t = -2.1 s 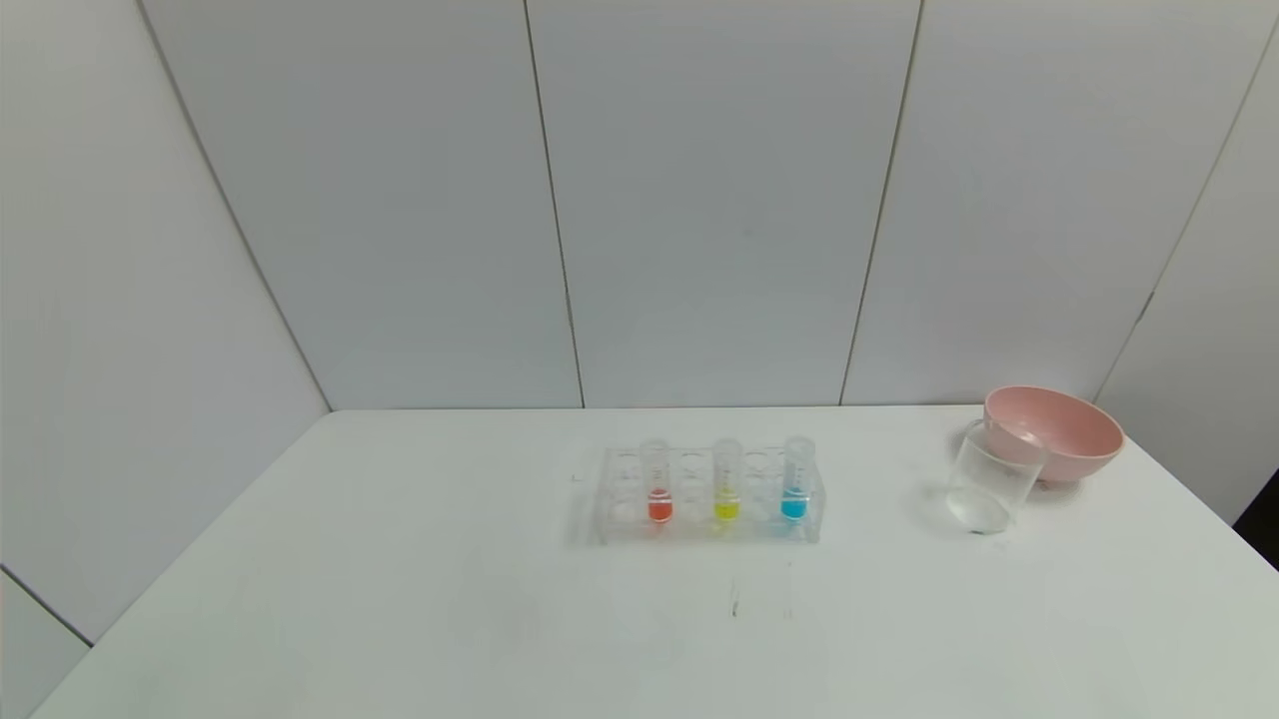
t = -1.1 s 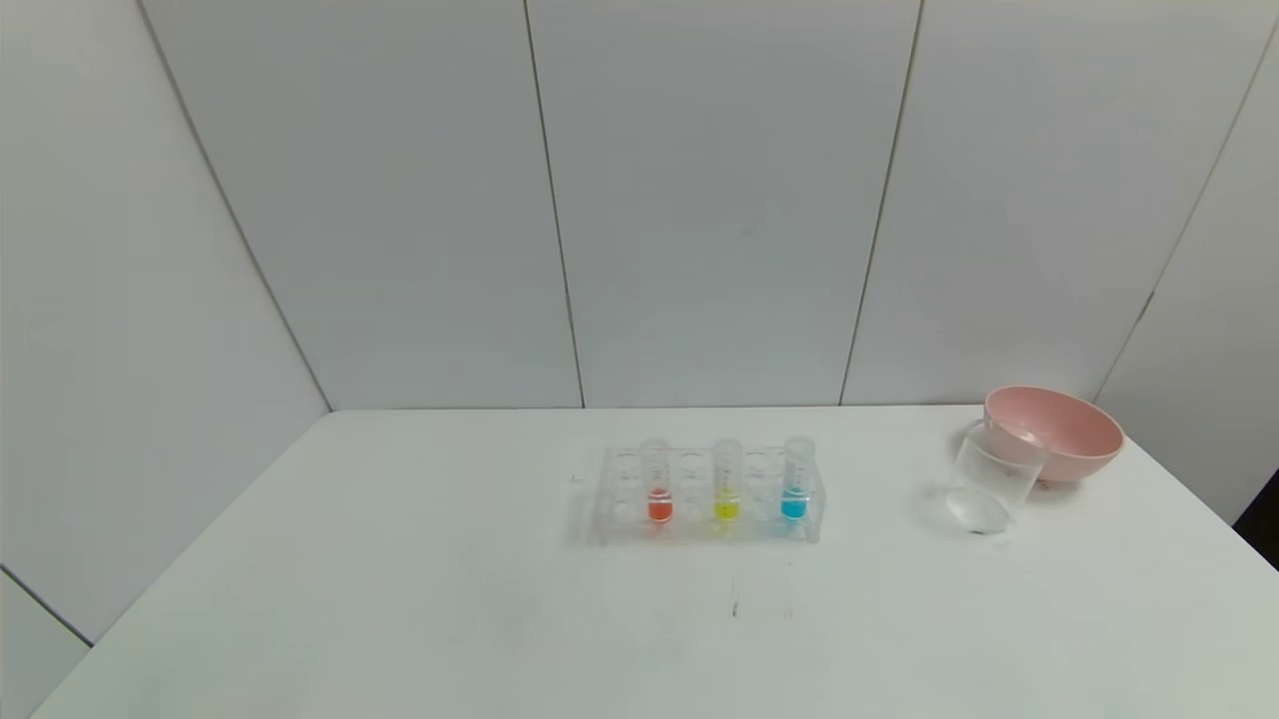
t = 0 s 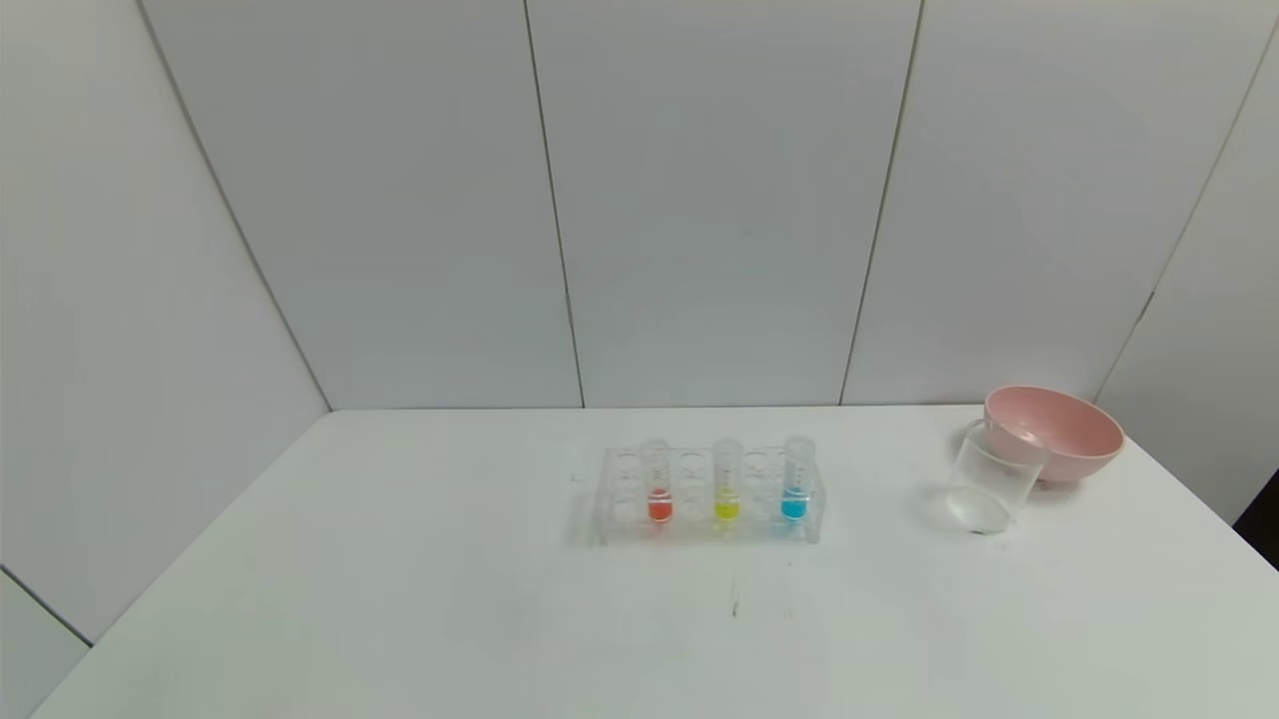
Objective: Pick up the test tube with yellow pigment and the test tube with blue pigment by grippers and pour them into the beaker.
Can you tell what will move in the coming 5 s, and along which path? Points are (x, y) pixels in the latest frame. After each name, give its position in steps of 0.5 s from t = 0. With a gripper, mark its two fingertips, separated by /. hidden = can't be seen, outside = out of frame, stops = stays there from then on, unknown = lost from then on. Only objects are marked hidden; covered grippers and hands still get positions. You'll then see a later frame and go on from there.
robot's right gripper: outside/(998, 270) (1131, 440)/(1253, 433) (961, 491)/(1083, 487) (771, 565)/(904, 549) (720, 560)/(852, 546) (670, 514)/(789, 506) (673, 487)/(773, 481) (682, 458)/(773, 454) (678, 450)/(764, 445) (677, 452)/(758, 447) (706, 449)/(732, 448)

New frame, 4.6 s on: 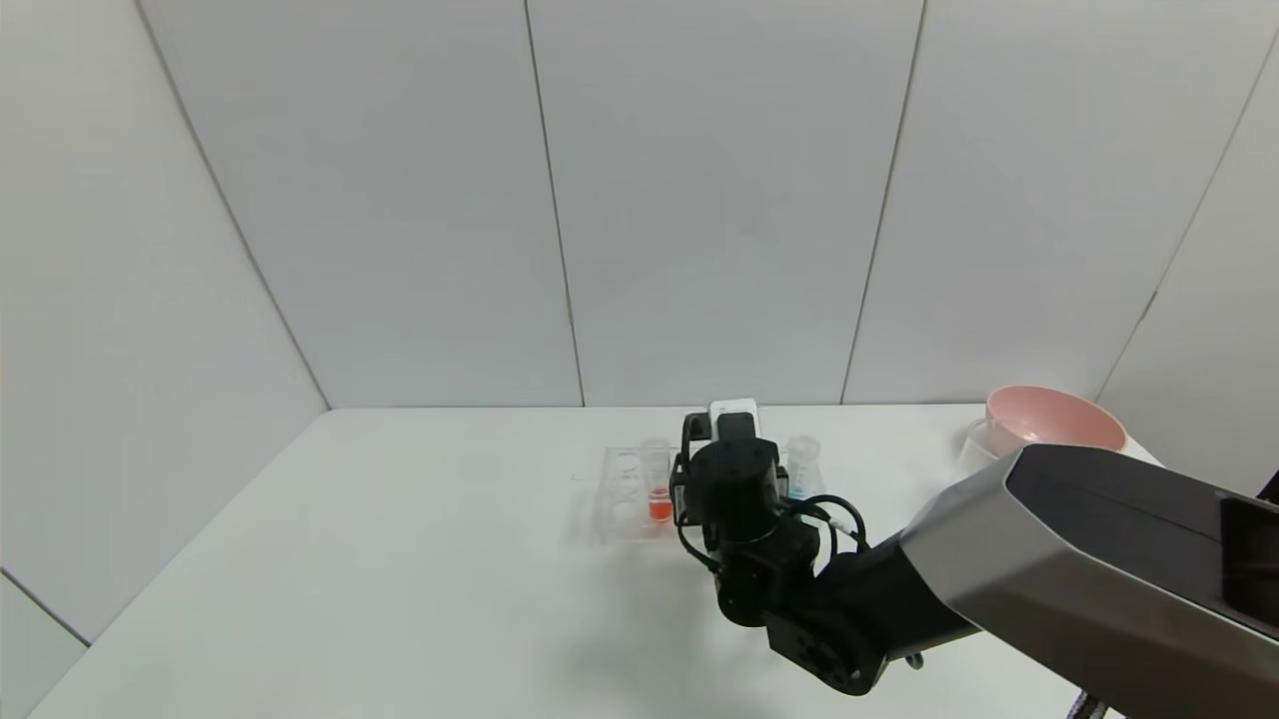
test tube with yellow pigment: hidden hidden hidden hidden hidden (792, 413) (947, 433) (1103, 443) (1146, 415) (1138, 398) (1126, 406)
robot's right gripper: (683, 452)/(751, 448) (705, 448)/(731, 447) (705, 431)/(732, 430) (710, 380)/(740, 379) (709, 361)/(740, 359) (758, 375)/(785, 363) (916, 400)/(931, 385) (1070, 423)/(1081, 405) (1115, 399)/(1125, 381) (1096, 379)/(1104, 364) (1078, 401)/(1086, 384)

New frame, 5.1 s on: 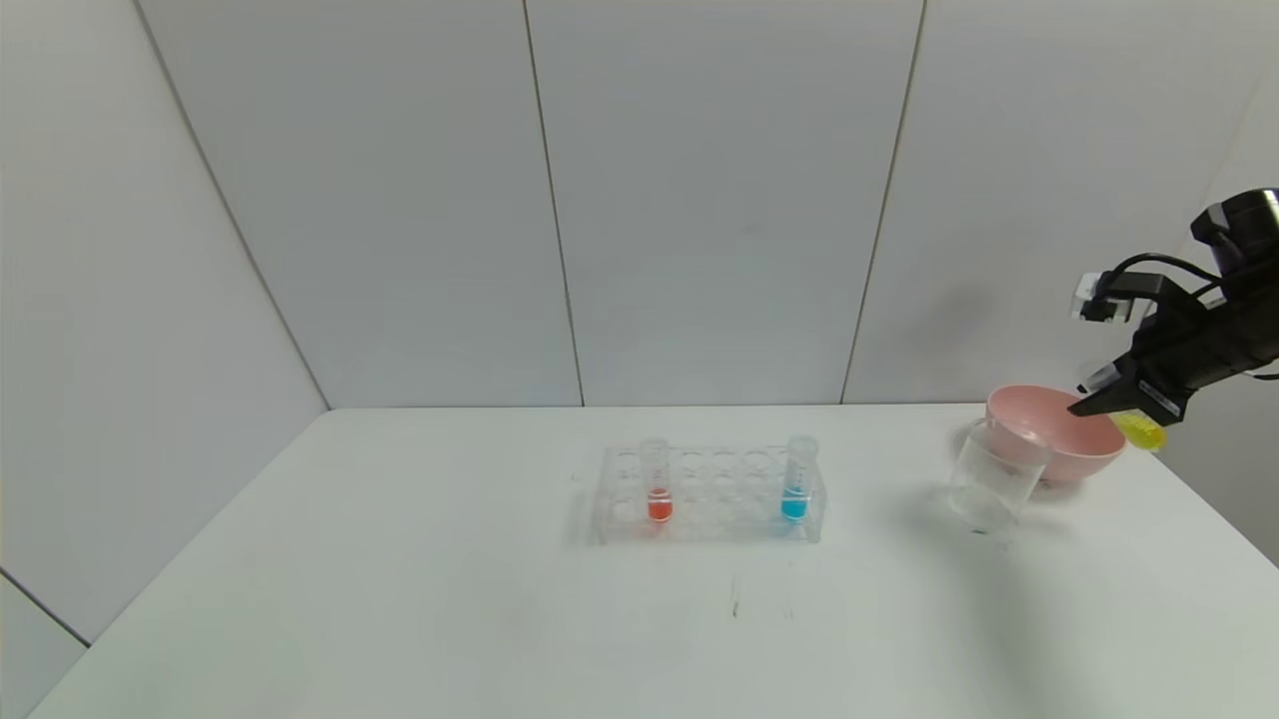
test tube with yellow pigment: (1123, 409) (1119, 408) (1119, 411) (1119, 409) (1118, 409) (1117, 408) (1116, 405) (1107, 403) (1095, 403) (1082, 403) (1025, 348)
robot's right gripper: (1076, 405)/(1084, 387) (1069, 411)/(1075, 390) (1071, 421)/(1075, 398) (1073, 423)/(1075, 399) (1066, 430)/(1067, 406) (1072, 428)/(1071, 403) (1077, 424)/(1074, 398) (1067, 424)/(1063, 398) (1068, 426)/(1063, 400) (1038, 424)/(1039, 399) (981, 346)/(997, 331)

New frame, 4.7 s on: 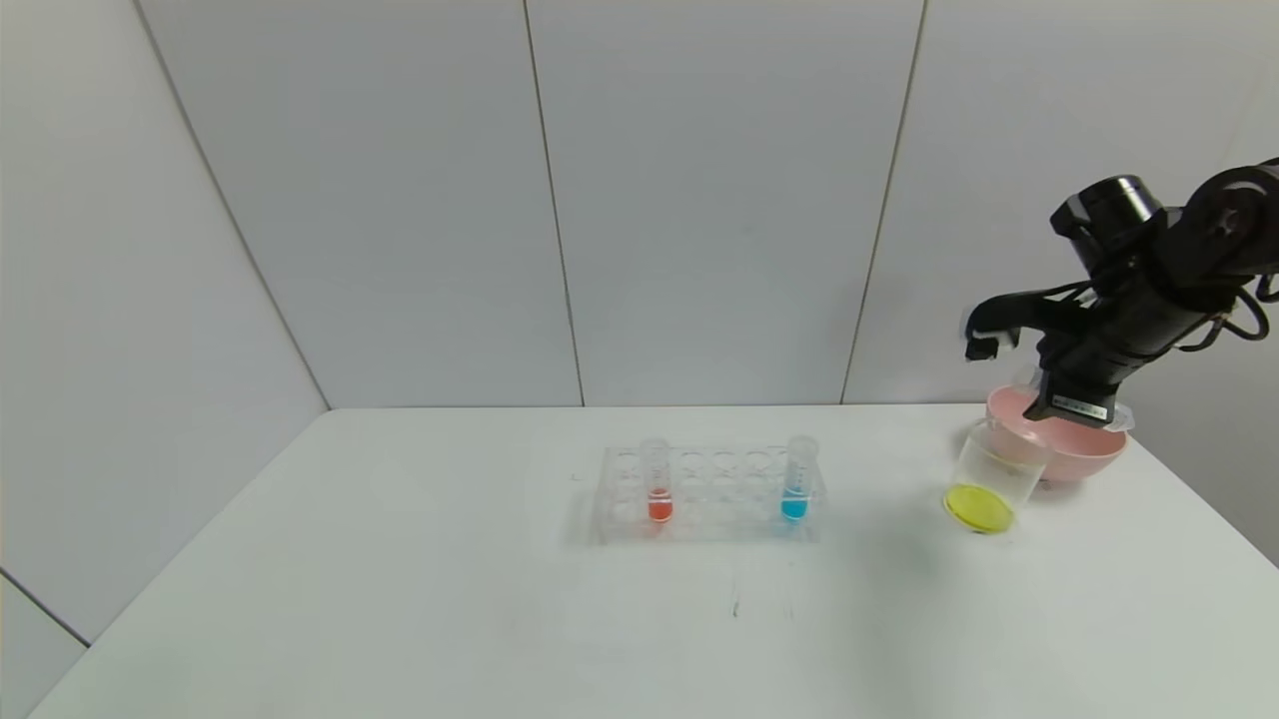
test tube with yellow pigment: (1075, 399) (1006, 326) (1027, 311) (1083, 324) (1085, 333) (1038, 358) (1018, 381) (1021, 407) (1026, 425) (1027, 427) hidden
robot's right gripper: (1031, 410)/(1035, 387) (969, 301)/(987, 292) (993, 270)/(1015, 268) (1061, 291)/(1085, 290) (1074, 298)/(1098, 298) (1029, 315)/(1050, 315) (1009, 339)/(1028, 339) (1011, 344)/(1030, 344) (1002, 341)/(1047, 340) (984, 328)/(1043, 324) (907, 344)/(982, 343)

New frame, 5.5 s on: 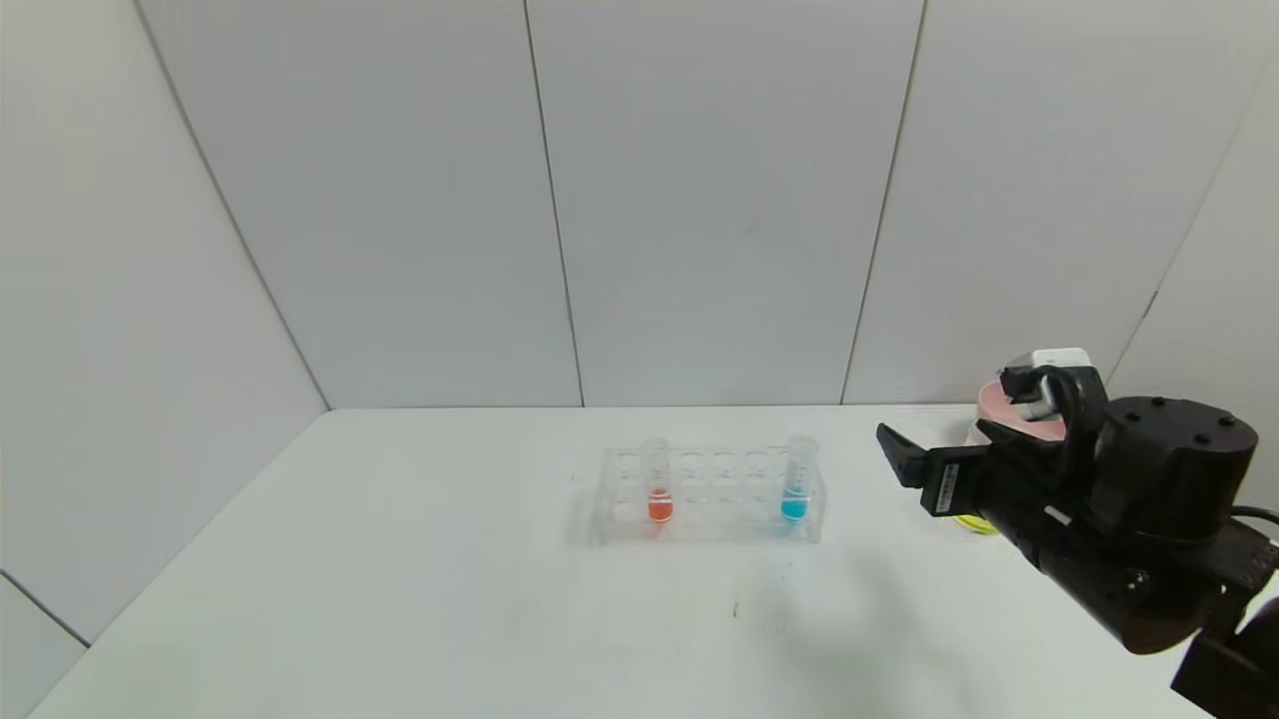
test tube with blue pigment: (797, 483) (797, 483) (797, 483) (797, 483) (797, 483) (797, 483) (799, 482) (809, 454) hidden hidden (884, 422)
robot's right gripper: (885, 427)/(981, 422) (812, 490)/(924, 483) (768, 512)/(879, 508) (754, 489)/(854, 484) (758, 460)/(847, 457) (773, 457)/(829, 456) (790, 456)/(813, 455) (792, 431)/(816, 430) (797, 395)/(823, 394) (805, 387)/(830, 384) (887, 387)/(904, 380)

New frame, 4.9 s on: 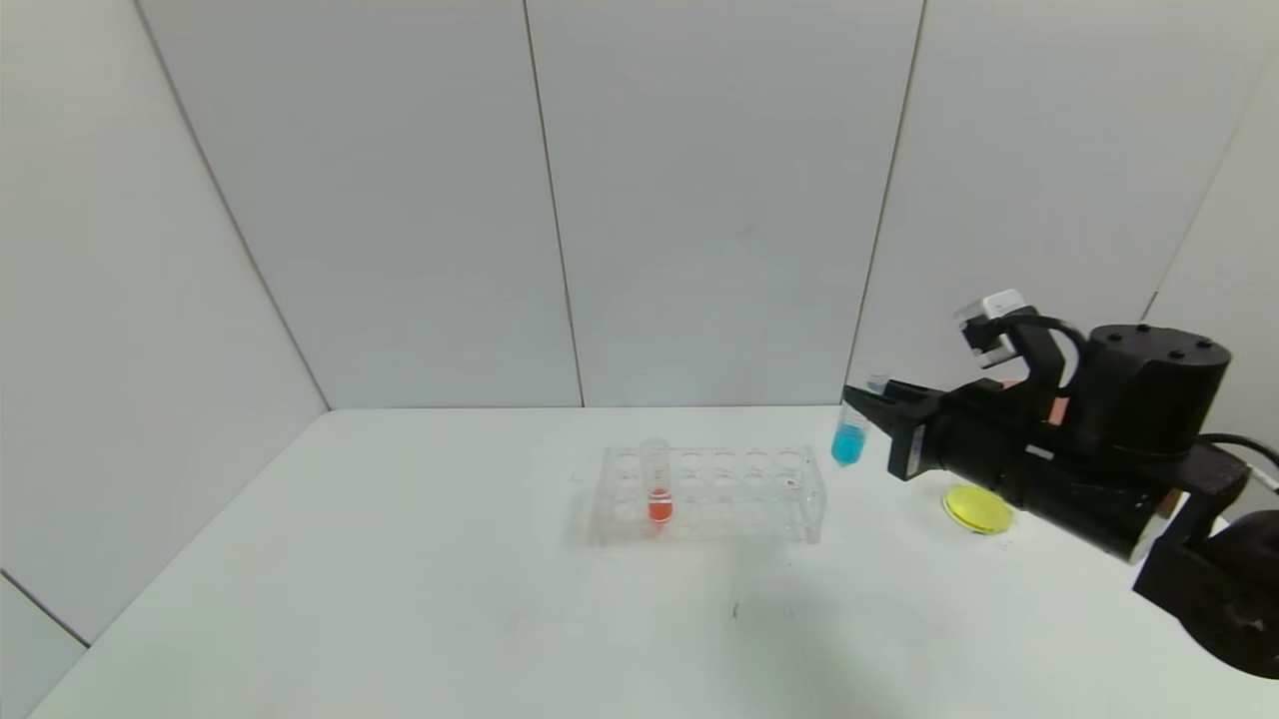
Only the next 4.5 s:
test tube with blue pigment: (859, 419) (952, 429) (1044, 439) (1106, 437) (1109, 411) (1115, 417) (1091, 427) stops
robot's right gripper: (850, 389)/(870, 382) (981, 405)/(993, 395) (1065, 445)/(1073, 433) (1100, 406)/(1107, 391) (1094, 388)/(1100, 375) (1089, 399)/(1093, 383) (1070, 415)/(1072, 398) (1065, 427)/(1067, 409) (1063, 433)/(1063, 413) (1064, 437)/(1063, 416)

